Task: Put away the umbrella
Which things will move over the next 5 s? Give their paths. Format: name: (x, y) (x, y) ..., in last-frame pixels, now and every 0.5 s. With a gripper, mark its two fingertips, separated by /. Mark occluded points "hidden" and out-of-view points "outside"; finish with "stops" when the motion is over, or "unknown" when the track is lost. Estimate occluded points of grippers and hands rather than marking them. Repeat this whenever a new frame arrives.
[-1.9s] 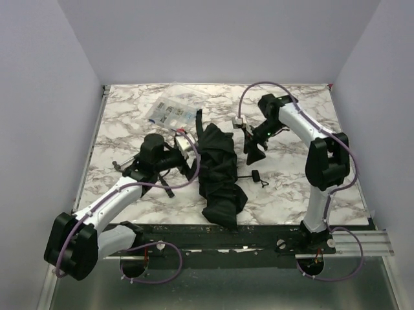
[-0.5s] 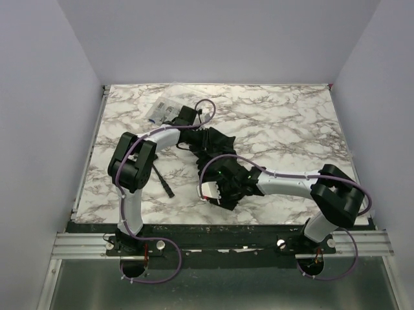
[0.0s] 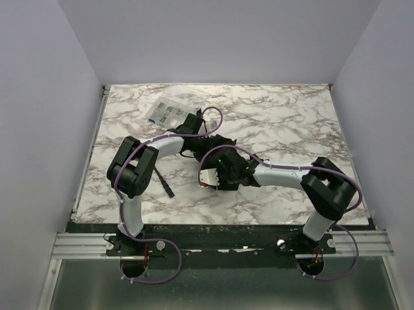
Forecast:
black folding umbrella: (221, 161) (224, 175) (223, 173) (224, 170) (225, 167) (226, 163) (226, 163) stops
robot's left gripper: (216, 164)/(218, 164) (214, 162)/(218, 161) (215, 138)/(221, 137) (204, 141)/(211, 139) (211, 163)/(217, 162) (215, 167)/(220, 167) (215, 167)/(220, 167) (213, 167)/(222, 165) (210, 160)/(219, 156) (206, 147)/(215, 144) (194, 136)/(206, 132)
robot's right gripper: (222, 177)/(222, 177) (225, 186)/(223, 178) (234, 211)/(230, 205) (230, 222)/(227, 217) (224, 202)/(222, 199) (222, 185)/(221, 180) (223, 186)/(221, 181) (227, 189)/(224, 183) (231, 191)/(228, 184) (242, 201)/(234, 189) (240, 194)/(233, 170)

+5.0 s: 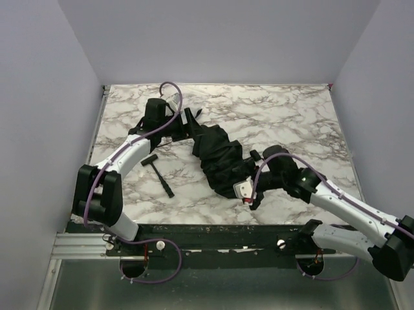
robot's left gripper: (194, 136)/(206, 132) (196, 142)/(207, 136) (200, 148)/(210, 143) (203, 153)/(212, 149) (212, 162)/(219, 160) (216, 166)/(220, 165) (218, 167)/(223, 167) (213, 166)/(220, 165) (210, 152)/(218, 150) (197, 150)/(204, 148) (204, 163)/(204, 163)
robot's right gripper: (240, 194)/(233, 170) (234, 188)/(230, 168) (236, 191)/(232, 174) (234, 190)/(231, 176) (227, 180)/(224, 167) (228, 177)/(227, 162) (229, 176)/(225, 158) (228, 175)/(221, 161) (226, 174)/(219, 162) (226, 174)/(218, 164) (228, 177)/(221, 166)

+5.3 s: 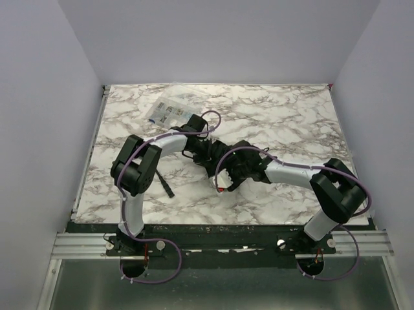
black folding umbrella: (226, 160) (226, 160) (228, 161) (228, 162) (227, 165) (227, 168) (228, 168) (228, 168) (229, 169) (232, 168) (235, 167)
robot's left gripper: (215, 169)/(215, 169) (218, 170)/(219, 170) (215, 168)/(223, 166) (210, 141)/(217, 138) (158, 123)/(177, 123) (194, 160)/(205, 181) (213, 175)/(219, 197) (215, 167)/(224, 188) (214, 171)/(222, 182) (222, 177)/(225, 182) (226, 179)/(229, 183)
robot's right gripper: (229, 177)/(223, 166) (230, 179)/(223, 169) (233, 182)/(226, 174) (232, 182)/(226, 173) (230, 182)/(225, 174) (226, 182)/(224, 175) (224, 183)/(223, 176) (224, 183)/(223, 176) (225, 183)/(223, 175) (232, 183)/(228, 172) (238, 170)/(232, 155)

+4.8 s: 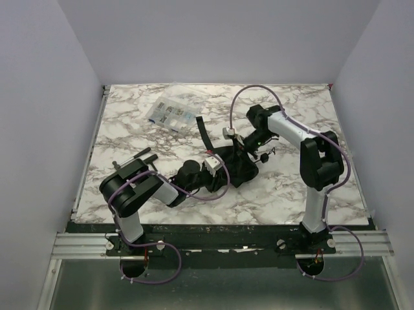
black folding umbrella: (234, 167) (237, 167) (233, 165) (229, 162) (228, 161) (234, 168) (237, 181) (240, 193) (242, 197) (243, 193) (245, 185)
robot's left gripper: (223, 178)/(227, 182) (228, 178)/(231, 181) (227, 177)/(230, 179) (222, 173)/(226, 174) (205, 165)/(216, 169) (199, 173)/(211, 183) (216, 173)/(226, 192) (224, 179)/(232, 200) (232, 192)/(235, 216) (234, 197)/(237, 213) (236, 195)/(238, 201)
robot's right gripper: (237, 175)/(232, 162) (243, 181)/(234, 162) (238, 183)/(231, 164) (229, 171)/(226, 164) (228, 173)/(225, 167) (234, 182)/(231, 177) (236, 193)/(234, 189) (243, 207)/(242, 205) (243, 209)/(243, 207) (243, 209)/(243, 206) (246, 184)/(246, 175)

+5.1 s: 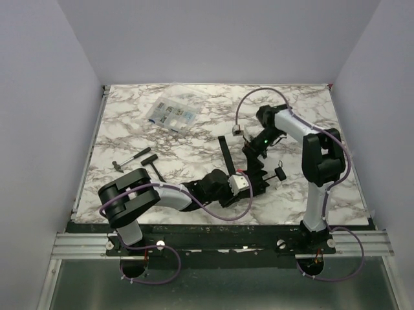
robot's left gripper: (236, 194)/(238, 200) (235, 192)/(237, 196) (236, 192)/(239, 194) (224, 175)/(235, 181) (200, 171)/(210, 174) (220, 167)/(228, 188) (232, 170)/(236, 191) (233, 181)/(234, 183) (234, 180)/(235, 183) (233, 186)/(235, 187) (233, 189)/(235, 189)
robot's right gripper: (248, 175)/(248, 164) (260, 183)/(251, 162) (249, 192)/(241, 176) (243, 186)/(241, 178) (242, 187)/(239, 179) (241, 187)/(239, 181) (240, 187)/(239, 181) (242, 186)/(241, 179) (260, 160)/(258, 141) (251, 194)/(242, 173) (247, 187)/(244, 178)

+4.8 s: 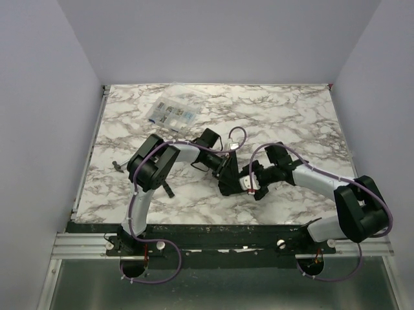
robot's left gripper: (233, 189)/(234, 189) (228, 182)/(233, 181) (208, 146)/(220, 154) (222, 165)/(227, 186) (225, 172)/(227, 187) (229, 183)/(229, 185) (237, 182)/(238, 186) (240, 184)/(242, 186) (241, 185)/(243, 187) (233, 177)/(239, 178) (214, 156)/(227, 155)
robot's right gripper: (249, 189)/(242, 172) (244, 183)/(242, 177) (240, 184)/(239, 178) (239, 185)/(238, 180) (239, 186)/(239, 180) (242, 186)/(241, 178) (256, 174)/(252, 154) (259, 192)/(252, 170) (256, 186)/(249, 171) (252, 184)/(249, 176) (252, 185)/(249, 177)

